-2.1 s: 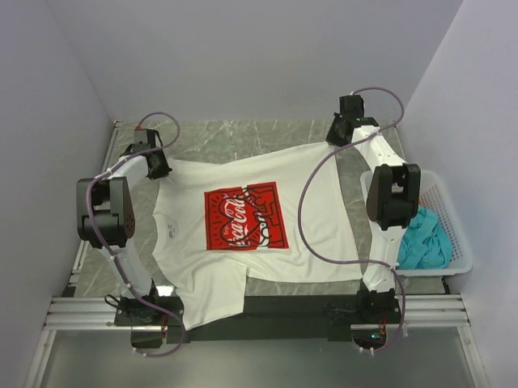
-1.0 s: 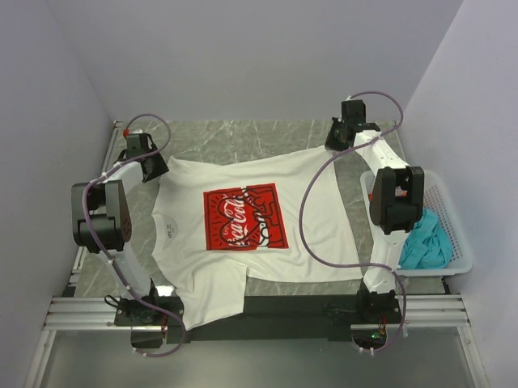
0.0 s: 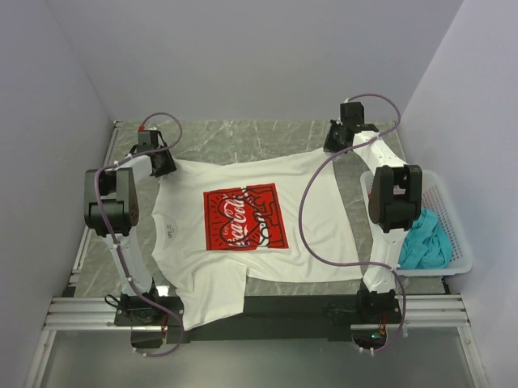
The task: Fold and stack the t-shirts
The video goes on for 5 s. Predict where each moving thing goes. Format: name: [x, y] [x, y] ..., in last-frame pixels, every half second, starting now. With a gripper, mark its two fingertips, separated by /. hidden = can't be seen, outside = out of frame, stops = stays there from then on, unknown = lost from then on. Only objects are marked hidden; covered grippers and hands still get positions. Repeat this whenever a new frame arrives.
white t-shirt with red print: [251, 226] [251, 226] [251, 225] [250, 225] [249, 224] [249, 226] [248, 232] [247, 236] stops
robot's left gripper: [168, 171]/[175, 169] [169, 171]/[174, 169] [171, 165]/[171, 165] [167, 163]/[167, 163] [164, 162]/[164, 162] [161, 163]/[161, 163] [159, 179]/[159, 179] [163, 206]/[163, 206] [161, 210]/[161, 210] [156, 222]/[166, 213] [147, 192]/[166, 179]
robot's right gripper: [325, 150]/[325, 150] [325, 149]/[325, 149] [326, 149]/[326, 149] [330, 149]/[330, 149] [332, 150]/[332, 150] [334, 154]/[334, 154] [338, 168]/[338, 168] [338, 188]/[338, 188] [340, 192]/[340, 192] [334, 196]/[341, 200] [303, 186]/[316, 189]

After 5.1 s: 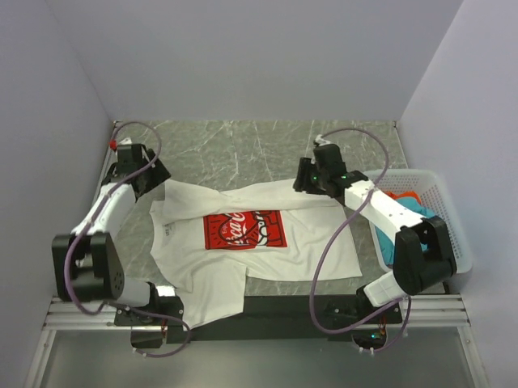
robot's left gripper: [148, 188]/[167, 175] [163, 180]/[180, 171] [173, 180]/[176, 179] [179, 182]/[179, 182] [188, 229]/[188, 229] [189, 247]/[190, 246] [168, 234]/[183, 220] [157, 216]/[169, 206] [154, 210]/[166, 202] [157, 203]/[157, 203] [150, 192]/[150, 192]
robot's right gripper: [295, 186]/[307, 188] [278, 198]/[291, 198] [280, 199]/[293, 198] [284, 198]/[296, 198] [290, 197]/[303, 196] [295, 200]/[309, 200] [311, 189]/[324, 193] [314, 176]/[324, 181] [320, 174]/[330, 180] [323, 176]/[332, 181] [323, 172]/[332, 177]

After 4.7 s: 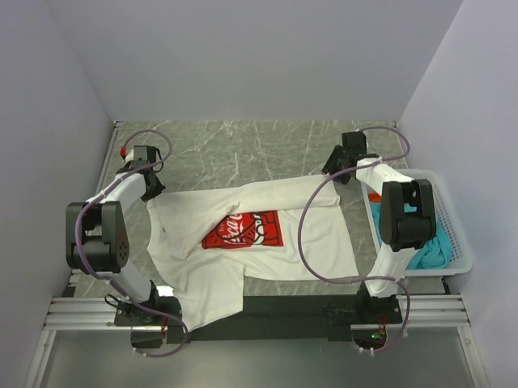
white t-shirt with red print: [244, 238] [240, 236] [237, 234] [236, 230] [236, 230] [236, 229] [235, 228] [235, 228] [235, 227] [233, 226] [228, 222]
robot's left gripper: [153, 196]/[153, 196] [150, 190]/[150, 190] [148, 191]/[148, 191] [146, 187]/[146, 187] [136, 178]/[154, 168] [155, 193]/[170, 185] [157, 218]/[168, 211] [150, 213]/[160, 206] [148, 193]/[161, 184] [161, 189]/[166, 185] [157, 177]/[163, 172]
robot's right gripper: [323, 173]/[333, 179] [322, 172]/[330, 177] [327, 177]/[327, 177] [330, 167]/[330, 167] [329, 162]/[338, 167] [313, 174]/[321, 177] [315, 192]/[323, 195] [322, 191]/[328, 195] [321, 170]/[328, 173] [311, 163]/[316, 166] [313, 160]/[317, 163]

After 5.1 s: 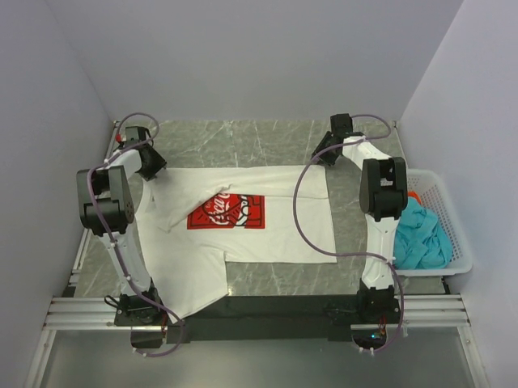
robot's left gripper: [155, 177]/[164, 169] [168, 168]/[192, 159] [177, 188]/[201, 184] [185, 192]/[205, 189] [200, 194]/[200, 194] [210, 217]/[211, 217] [209, 238]/[222, 234] [161, 204]/[171, 196] [146, 180]/[153, 174] [148, 178]/[153, 175] [149, 177]/[149, 177]
robot's right gripper: [313, 159]/[318, 163] [310, 151]/[321, 156] [291, 200]/[308, 200] [295, 215]/[311, 214] [295, 214]/[312, 213] [296, 216]/[313, 215] [294, 217]/[314, 216] [299, 192]/[321, 197] [311, 161]/[327, 170] stops

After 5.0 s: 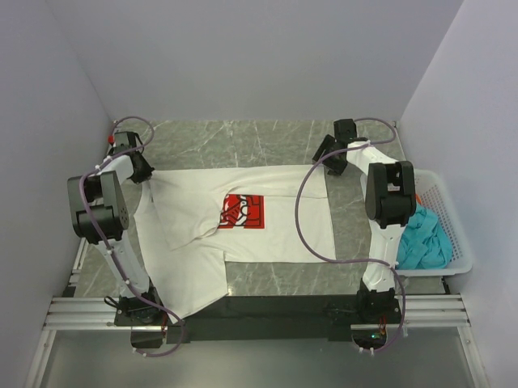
white t-shirt with red print: [227, 221] [225, 222] [224, 219] [226, 210] stops
robot's left gripper: [148, 178]/[148, 178] [147, 181]/[148, 180] [148, 178]/[148, 178] [150, 169]/[152, 168] [141, 179]/[154, 168] [153, 194]/[162, 187] [155, 194]/[158, 192] [156, 192]/[156, 192] [155, 189]/[155, 189] [150, 194]/[161, 187] [205, 196]/[219, 194]
robot's right gripper: [314, 164]/[328, 172] [312, 161]/[324, 168] [317, 166]/[317, 166] [324, 153]/[325, 154] [330, 161]/[336, 165] [323, 168]/[329, 172] [319, 173]/[325, 177] [320, 176]/[322, 177] [326, 177]/[326, 177] [323, 176]/[329, 178] [296, 184]/[314, 187]

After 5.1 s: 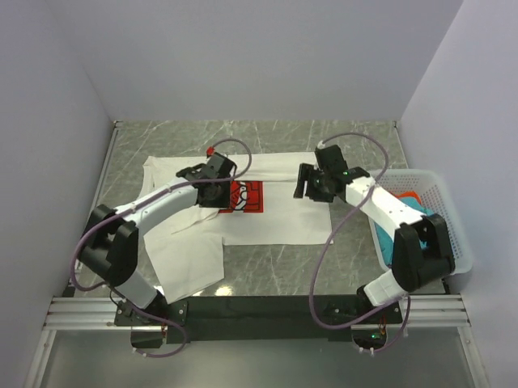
white t-shirt with red print: [224, 209] [224, 209] [224, 209] [224, 209] [224, 209] [224, 209] [224, 209] [226, 202] [228, 194] stops
robot's left gripper: [212, 205]/[224, 205] [211, 212]/[221, 214] [214, 214]/[214, 214] [208, 220]/[208, 220] [196, 212]/[214, 212] [162, 225]/[175, 216] [157, 220]/[172, 207] [165, 207]/[179, 197] [172, 184]/[186, 174] [146, 213]/[158, 199] [148, 224]/[157, 215]
robot's right gripper: [295, 195]/[313, 198] [301, 214]/[318, 217] [299, 218]/[316, 220] [299, 217]/[316, 220] [298, 217]/[315, 219] [303, 220]/[319, 224] [298, 206]/[315, 211] [295, 199]/[311, 204] [297, 182]/[312, 188] [305, 195]/[322, 201] [310, 212]/[325, 218]

